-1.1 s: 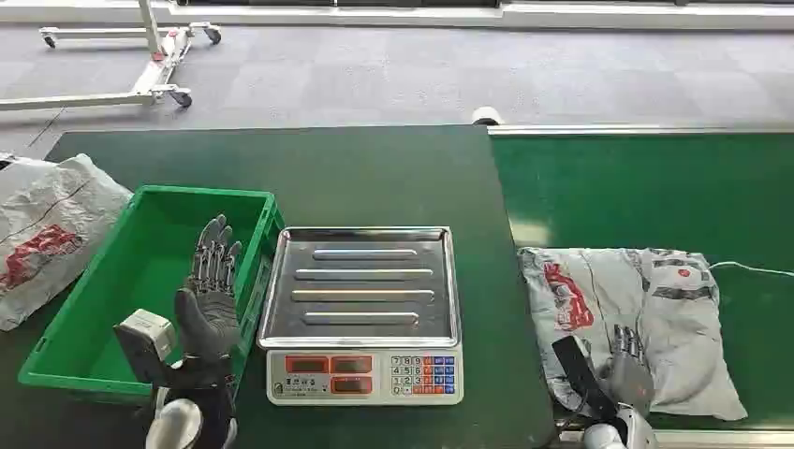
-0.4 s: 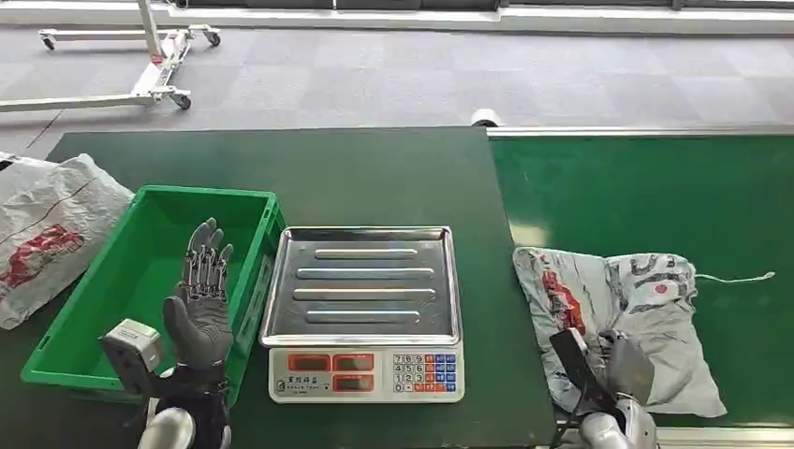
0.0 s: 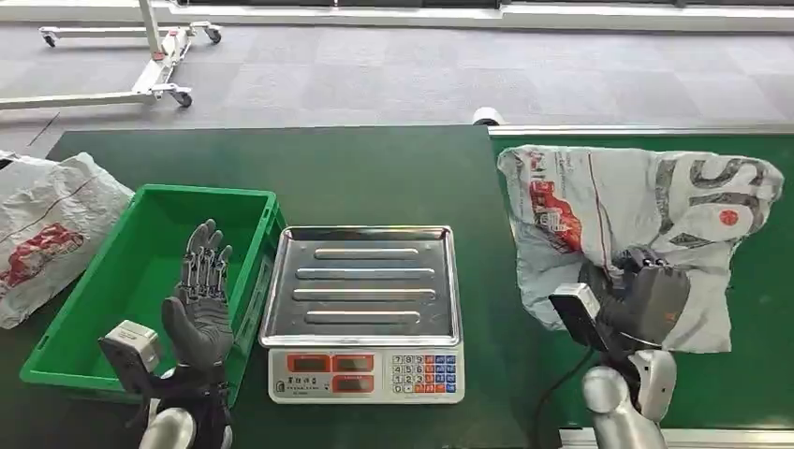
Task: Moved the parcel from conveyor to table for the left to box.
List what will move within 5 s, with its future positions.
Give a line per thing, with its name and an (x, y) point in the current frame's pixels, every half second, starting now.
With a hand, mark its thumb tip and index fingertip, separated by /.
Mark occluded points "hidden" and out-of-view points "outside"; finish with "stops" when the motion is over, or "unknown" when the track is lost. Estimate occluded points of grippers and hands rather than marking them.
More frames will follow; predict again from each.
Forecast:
grey plastic parcel with red print: (633, 242) (519, 208) (462, 222) (418, 249) (384, 270) (385, 270) (386, 270) (388, 265) (343, 245) (236, 218) (177, 217)
left robot hand: (171, 301)/(210, 222) (185, 290)/(225, 213) (182, 289)/(210, 208) (176, 289)/(188, 204) (186, 287)/(186, 202) (257, 272)/(268, 207) (329, 256)/(350, 212) (347, 252)/(356, 220) (290, 244)/(278, 220) (188, 222)/(162, 201) (168, 212)/(133, 175)
right robot hand: (592, 267)/(622, 258) (524, 243)/(554, 228) (533, 221)/(550, 196) (562, 199)/(562, 164) (594, 185)/(579, 141) (636, 203)/(618, 158) (678, 221)/(658, 174) (680, 229)/(659, 184) (687, 248)/(666, 205) (707, 276)/(686, 231) (715, 290)/(694, 244)

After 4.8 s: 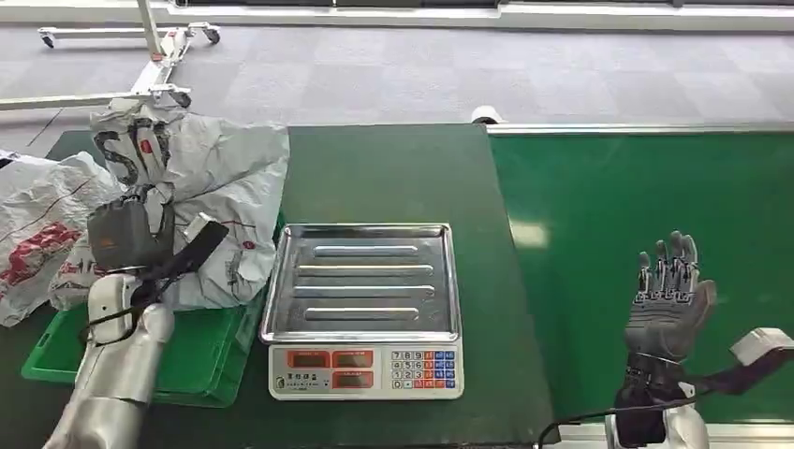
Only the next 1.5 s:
left robot hand: (167, 205)/(148, 187) (170, 223)/(110, 156) (123, 241)/(118, 150) (223, 316)/(261, 208)
right robot hand: (710, 283)/(689, 236) (722, 301)/(701, 256) (734, 325)/(716, 277) (721, 330)/(708, 268)

